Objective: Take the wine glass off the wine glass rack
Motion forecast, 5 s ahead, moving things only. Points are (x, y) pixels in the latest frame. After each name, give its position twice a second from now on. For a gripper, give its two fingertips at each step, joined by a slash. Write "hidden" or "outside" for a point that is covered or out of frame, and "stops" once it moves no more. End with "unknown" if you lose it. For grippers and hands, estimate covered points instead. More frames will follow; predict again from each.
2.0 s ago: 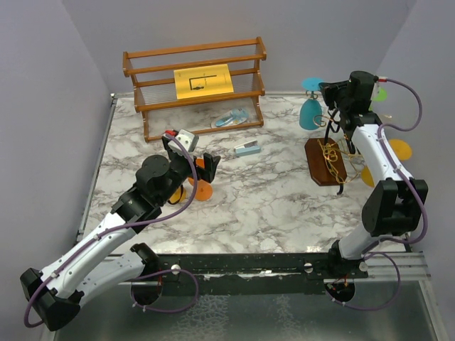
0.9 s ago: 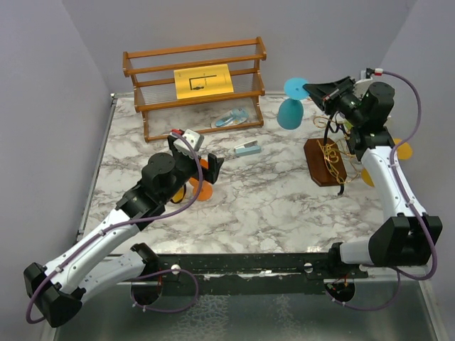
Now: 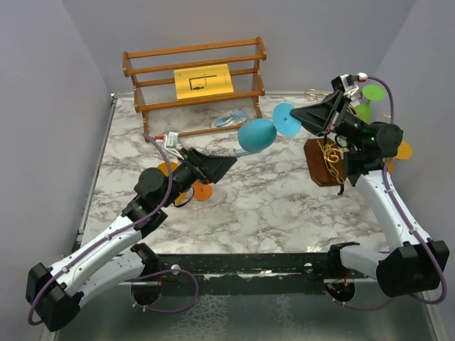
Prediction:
blue wine glass: (265, 131) (260, 141) (255, 145) (250, 148) (247, 150) (244, 152) (247, 161) (242, 178) (230, 182) stops
robot's left gripper: (225, 156)/(236, 158) (235, 152)/(234, 153) (240, 154)/(235, 157) (236, 157)/(234, 157) (228, 160)/(228, 160) (229, 163)/(229, 163) (248, 164)/(249, 164) (248, 181)/(249, 181) (241, 182)/(241, 182) (236, 185)/(237, 186) (232, 182)/(238, 185)
robot's right gripper: (291, 112)/(290, 113) (287, 121)/(286, 121) (285, 122)/(285, 122) (284, 120)/(282, 121) (287, 123)/(277, 129) (295, 103)/(301, 112) (329, 92)/(346, 107) (322, 106)/(343, 112) (320, 108)/(342, 113) stops

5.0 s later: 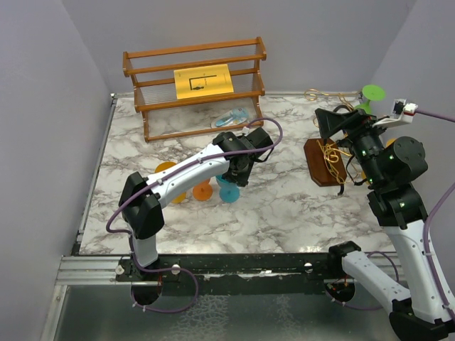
robot's left gripper: (231, 182)/(238, 185) (224, 167)/(242, 173) (214, 147)/(241, 158) (208, 145)/(235, 158) (214, 151)/(238, 166) (222, 164)/(244, 184) stops
robot's right gripper: (319, 109)/(341, 114) (320, 111)/(346, 113) (336, 93)/(369, 96) (332, 79)/(364, 86) (378, 88)/(406, 105) (384, 130)/(407, 151) (399, 143)/(415, 165) (399, 145)/(411, 167) (400, 152)/(407, 167) (403, 154)/(406, 160) (406, 153)/(406, 154)

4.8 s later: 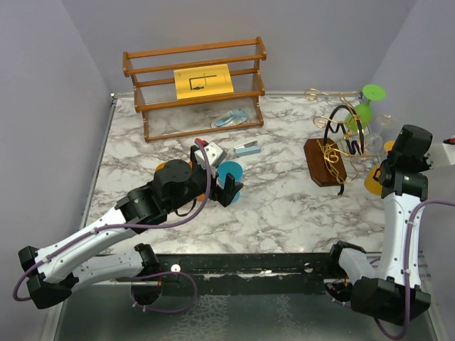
yellow wine glass: (382, 172) (381, 173) (379, 175) (378, 178) (378, 181) (350, 180) (295, 188) (288, 185) (282, 187) (274, 196) (262, 213)
robot's left gripper: (221, 165)/(243, 184) (221, 165)/(243, 184) (221, 165)/(243, 185) (222, 166)/(244, 185) (222, 165)/(244, 183) (240, 180)/(257, 191) (256, 196)/(265, 196) (264, 198)/(264, 195) (275, 201)/(270, 199) (271, 200)/(271, 200) (256, 215)/(256, 215)
robot's right gripper: (405, 155)/(406, 158) (404, 150)/(405, 151) (400, 151)/(400, 152) (398, 157)/(398, 158) (406, 166)/(406, 167) (373, 164)/(373, 164) (318, 172)/(318, 173) (317, 165)/(317, 166) (314, 168)/(314, 169) (316, 173)/(313, 178) (332, 173)/(342, 174)

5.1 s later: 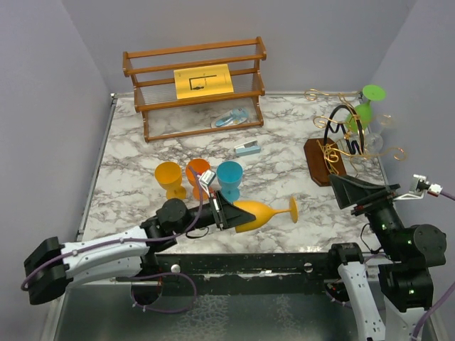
yellow wine glass: (260, 215) (203, 229) (195, 216) stops
robot's left gripper: (255, 216)/(256, 216) (213, 231)/(214, 231) (204, 222)/(205, 222) (204, 218)/(205, 219) (198, 210)/(215, 215) (207, 177)/(233, 186) (223, 118)/(253, 131) (222, 129)/(249, 144) (218, 128)/(245, 144) (218, 126)/(245, 142) (217, 125)/(244, 141)
robot's right gripper: (333, 173)/(345, 174) (331, 173)/(346, 174) (331, 174)/(347, 176) (332, 175)/(348, 177) (334, 175)/(352, 176) (337, 178)/(357, 180) (338, 154)/(358, 161) (353, 107)/(373, 126) (372, 103)/(391, 123) (382, 117)/(392, 133) (387, 117)/(394, 133)

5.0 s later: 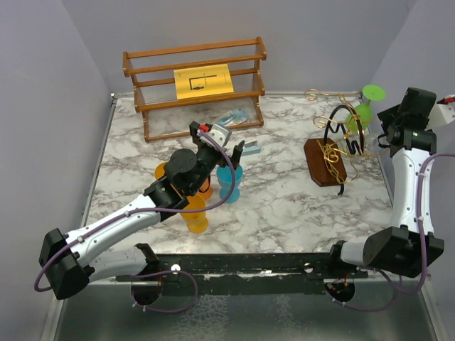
clear wine glass: (377, 136) (377, 136) (377, 136) (377, 135) (376, 133) (375, 131) (374, 130) (374, 128) (374, 128) (375, 127) (373, 122)
green wine glass: (363, 109) (363, 109) (363, 109) (363, 109) (362, 108) (358, 105) (355, 103) (352, 102) stops
robot's right gripper: (387, 117)/(394, 133) (386, 119)/(392, 132) (391, 121)/(393, 126) (393, 119)/(393, 120) (391, 115)/(391, 116) (386, 105)/(386, 106) (386, 108)/(386, 109) (382, 106)/(382, 106) (385, 106)/(385, 107) (386, 106)/(386, 106) (379, 98)/(379, 99)

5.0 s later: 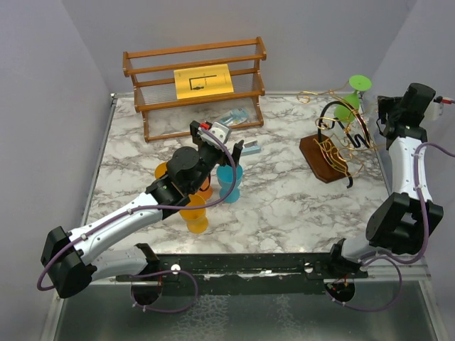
clear wine glass: (373, 121) (380, 123) (393, 113) (407, 105) (368, 114) (313, 144) (295, 155) (291, 157) (287, 159) (285, 158) (283, 158)
robot's left gripper: (216, 125)/(243, 140) (216, 125)/(243, 140) (216, 125)/(243, 140) (214, 124)/(241, 139) (216, 120)/(243, 135) (227, 142)/(251, 152) (236, 144)/(250, 150) (261, 164)/(261, 162) (270, 164)/(265, 163) (274, 163)/(269, 164) (272, 161)/(270, 162)
robot's right gripper: (378, 98)/(378, 99) (386, 102)/(385, 103) (404, 98)/(404, 99) (416, 94)/(417, 95) (372, 109)/(373, 109) (328, 139)/(328, 139) (320, 145)/(319, 146) (322, 144)/(321, 145) (322, 145)/(322, 145) stops

